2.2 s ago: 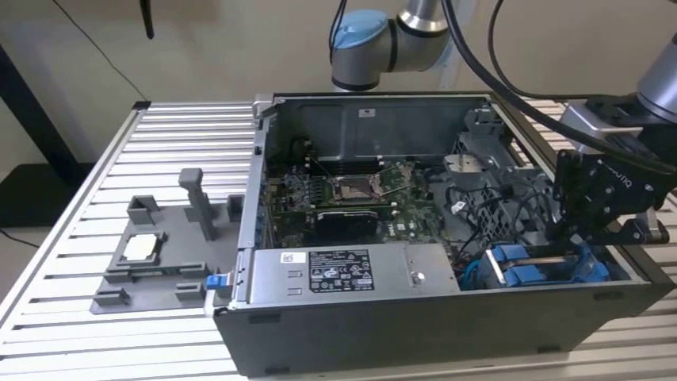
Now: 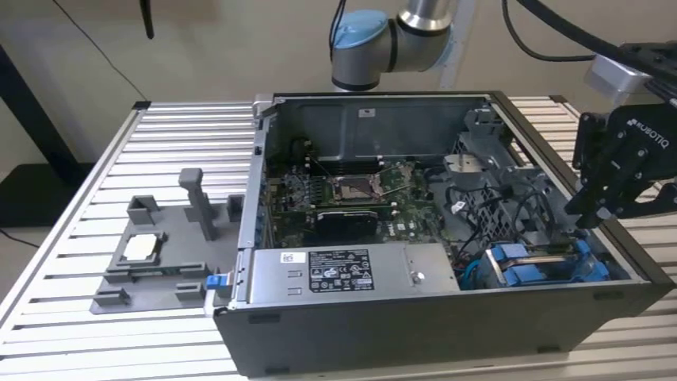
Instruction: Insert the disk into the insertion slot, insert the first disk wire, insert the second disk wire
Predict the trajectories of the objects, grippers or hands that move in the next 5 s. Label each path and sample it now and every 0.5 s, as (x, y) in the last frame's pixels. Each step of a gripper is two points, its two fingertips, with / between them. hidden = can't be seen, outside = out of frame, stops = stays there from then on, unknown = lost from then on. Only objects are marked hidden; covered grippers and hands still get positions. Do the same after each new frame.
gripper: (574, 212)/(584, 225) (575, 212)/(585, 224) (572, 207)/(581, 220) (567, 201)/(576, 213) (561, 194)/(570, 206) (556, 187)/(564, 198) (553, 183)/(561, 193) (548, 183)/(556, 194) (537, 183)/(545, 194) (530, 183)/(537, 194) (527, 181)/(535, 191)

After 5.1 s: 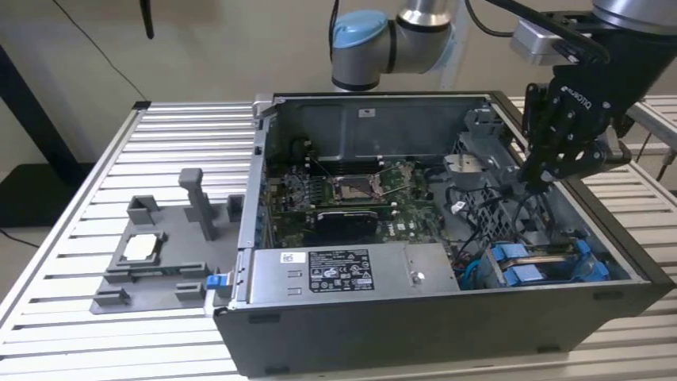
gripper: (527, 180)/(534, 191) (520, 180)/(528, 191) (511, 180)/(518, 191) (504, 180)/(511, 191) (503, 180)/(510, 191) (507, 180)/(514, 191) (506, 183)/(513, 193) (504, 181)/(511, 190) (503, 184)/(511, 194) stops

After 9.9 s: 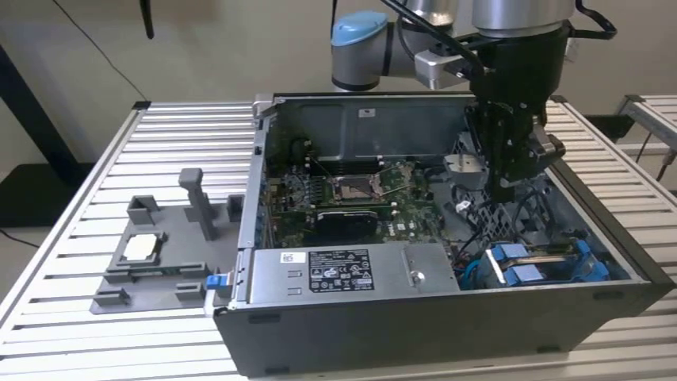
black disk cable: (484, 207) (488, 213) (491, 217) (494, 221) (497, 224) (499, 226) (502, 228) (503, 229) stops
gripper: (498, 198)/(501, 200) (503, 208)/(506, 211) (508, 214)/(511, 217) (513, 217)/(516, 221) (518, 220)/(521, 223) (522, 223)/(525, 226) (527, 225)/(530, 228) (530, 227)/(533, 231) (531, 230)/(534, 234) (531, 233)/(535, 237) (532, 235)/(536, 239)

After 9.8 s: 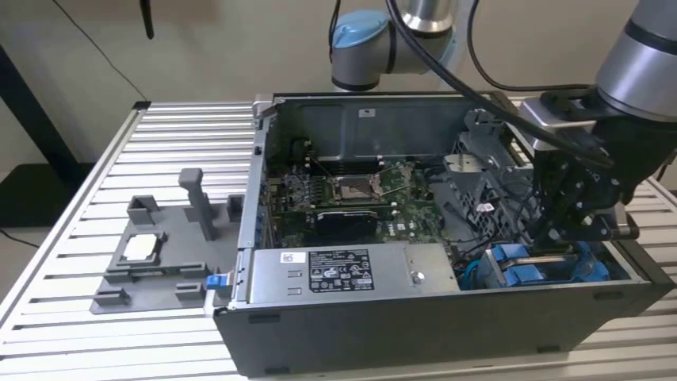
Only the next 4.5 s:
gripper: (539, 240)/(541, 244) (538, 240)/(540, 244) (537, 241)/(539, 245) (536, 242)/(538, 246) (536, 243)/(538, 247) (535, 242)/(538, 248) (535, 235)/(543, 250) (543, 224)/(552, 239) (551, 212)/(560, 227) (555, 206)/(565, 221)

